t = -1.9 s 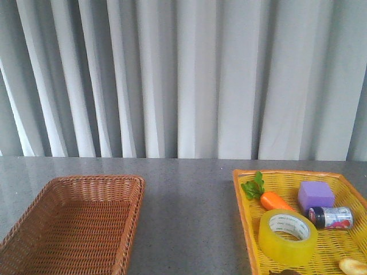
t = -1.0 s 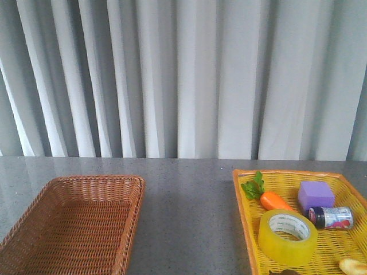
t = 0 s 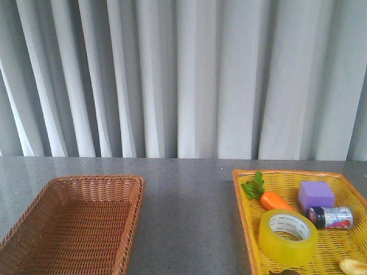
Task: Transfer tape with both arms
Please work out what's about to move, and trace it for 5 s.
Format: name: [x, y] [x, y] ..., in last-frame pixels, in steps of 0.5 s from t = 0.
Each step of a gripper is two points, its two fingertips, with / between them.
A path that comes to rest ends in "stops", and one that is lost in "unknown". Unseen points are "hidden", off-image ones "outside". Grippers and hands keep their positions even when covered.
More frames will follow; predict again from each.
yellow tape roll: [288, 238] [288, 238] [288, 238] [288, 238] [288, 238] [288, 238] [288, 238] [288, 238] [293, 224] [260, 204] [185, 232]
robot's left gripper: outside outside outside outside outside outside [52, 273]/outside stops
robot's right gripper: outside outside outside outside outside [346, 238]/outside [311, 230]/[337, 231] [301, 234]/[318, 235] [306, 233]/[316, 234] [270, 195]/[278, 193] [195, 219]/[202, 214]

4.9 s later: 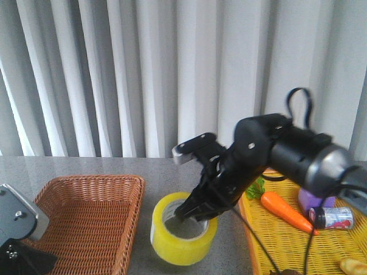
yellow tape roll: [184, 229] [187, 246] [190, 251] [193, 255] [193, 255] [193, 255] [193, 255] [193, 255] [180, 247] [141, 225] [102, 203]
robot's left gripper: [52, 273]/outside [52, 273]/outside [52, 273]/outside [57, 273]/outside [96, 242]/[119, 262] [162, 221]/[182, 238] [175, 231]/[191, 245] [180, 242]/[188, 249] [179, 240]/[187, 246] [174, 209]/[182, 215] [93, 182]/[102, 186]
robot's right gripper: [197, 214]/[205, 210] [197, 234]/[204, 228] [189, 212]/[205, 201] [262, 209]/[280, 202] outside outside outside outside outside outside outside

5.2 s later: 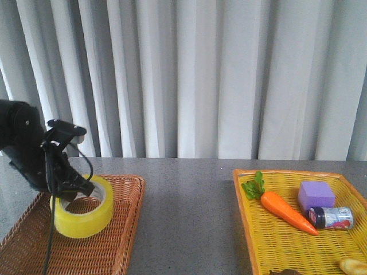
yellow tape roll: [82, 207] [84, 232] stops
robot's left gripper: [66, 193]/[75, 196] [67, 220]/[76, 222] [58, 209]/[78, 215] [20, 192]/[46, 198] outside outside outside outside outside stops

